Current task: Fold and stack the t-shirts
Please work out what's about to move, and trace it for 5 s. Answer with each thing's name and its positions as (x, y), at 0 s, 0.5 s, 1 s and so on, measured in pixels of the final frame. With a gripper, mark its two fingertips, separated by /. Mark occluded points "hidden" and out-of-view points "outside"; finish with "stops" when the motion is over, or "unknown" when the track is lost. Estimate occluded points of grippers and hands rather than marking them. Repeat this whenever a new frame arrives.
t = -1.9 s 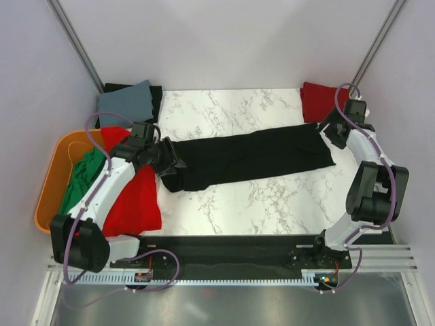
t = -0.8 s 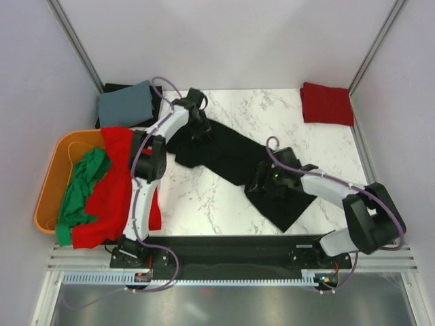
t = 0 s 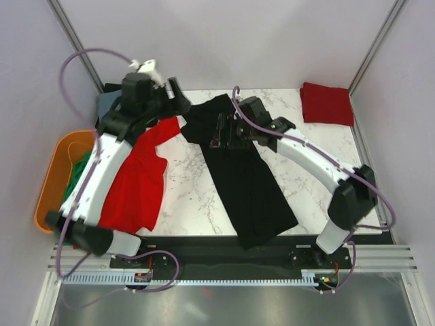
black t-shirt: (240, 171) (238, 168) (248, 159) (250, 156) (247, 156) (247, 156) (247, 156) (247, 156) (246, 155) (242, 156) (239, 146)
robot's left gripper: (173, 107)/(192, 104) (149, 181)/(166, 180) (156, 184)/(172, 183) (158, 185)/(174, 184) (188, 201)/(201, 198) (212, 226)/(225, 224) (215, 225)/(228, 222) (222, 225)/(232, 222) (229, 222)/(229, 222) (218, 216)/(218, 216) (215, 193)/(215, 193)
robot's right gripper: (212, 145)/(229, 146) (205, 132)/(216, 136) (231, 115)/(241, 123) (225, 112)/(237, 121) (270, 132)/(287, 142) (272, 206)/(288, 213) (280, 215)/(284, 216) (280, 215)/(280, 215) (280, 215)/(280, 215) (277, 215)/(277, 215) (273, 194)/(273, 194)

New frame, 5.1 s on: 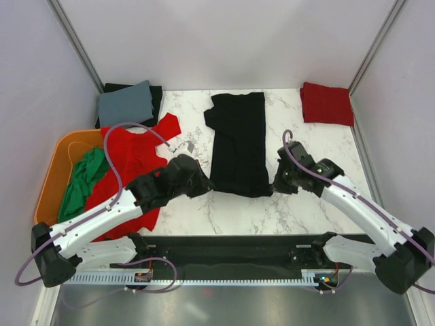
robot's left gripper: (214, 185)/(214, 185) (214, 150)/(214, 150) (215, 142)/(215, 142) (215, 135)/(215, 135) (214, 122)/(223, 118) (207, 145)/(217, 141) (200, 175)/(209, 172) (203, 174)/(211, 170) (206, 179)/(214, 176) (207, 174)/(214, 171) (211, 177)/(211, 177)
robot's right gripper: (272, 189)/(272, 189) (270, 158)/(270, 158) (267, 149)/(267, 149) (264, 142)/(264, 142) (254, 118)/(269, 123) (254, 159)/(267, 164) (256, 178)/(269, 183) (261, 177)/(267, 179) (263, 179)/(263, 179) stops

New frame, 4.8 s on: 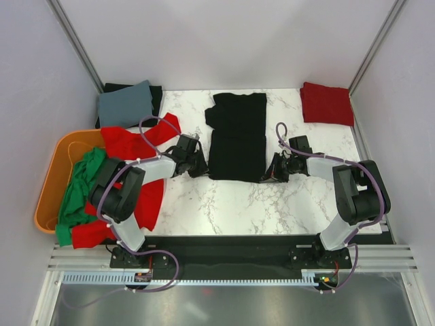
black t-shirt: (237, 137) (233, 161) (231, 177) (231, 178) (230, 176) (228, 170) (227, 166) (226, 164) (228, 166) stops
robot's left gripper: (211, 173)/(211, 173) (220, 189)/(220, 189) (210, 209)/(210, 209) (207, 196)/(207, 196) (201, 170)/(201, 170) (201, 154)/(201, 154) (195, 136)/(207, 128) (213, 160)/(224, 155) (208, 190)/(218, 185) (186, 163)/(204, 158) (152, 183)/(173, 177)
robot's right gripper: (261, 181)/(261, 181) (265, 185)/(265, 185) (278, 203)/(278, 203) (276, 181)/(276, 181) (267, 157)/(267, 157) (257, 144)/(257, 144) (249, 127)/(261, 133) (229, 167)/(240, 171) (244, 189)/(254, 192) (261, 165)/(272, 168) (256, 149)/(266, 153)

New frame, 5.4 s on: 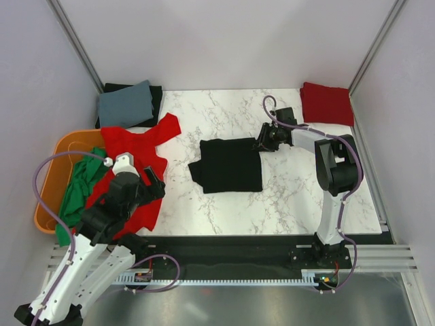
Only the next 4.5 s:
black t-shirt: (229, 166) (247, 155) (282, 136) (309, 115) (322, 101) (324, 102) (326, 104) stops
robot's right gripper: (253, 149)/(258, 151) (263, 149)/(263, 149) (305, 116)/(305, 116) (326, 89)/(326, 89) (338, 75)/(338, 75) (339, 68)/(339, 68) (346, 73)/(360, 74) (336, 77)/(357, 83) (256, 134)/(277, 136) (237, 211)/(256, 208)

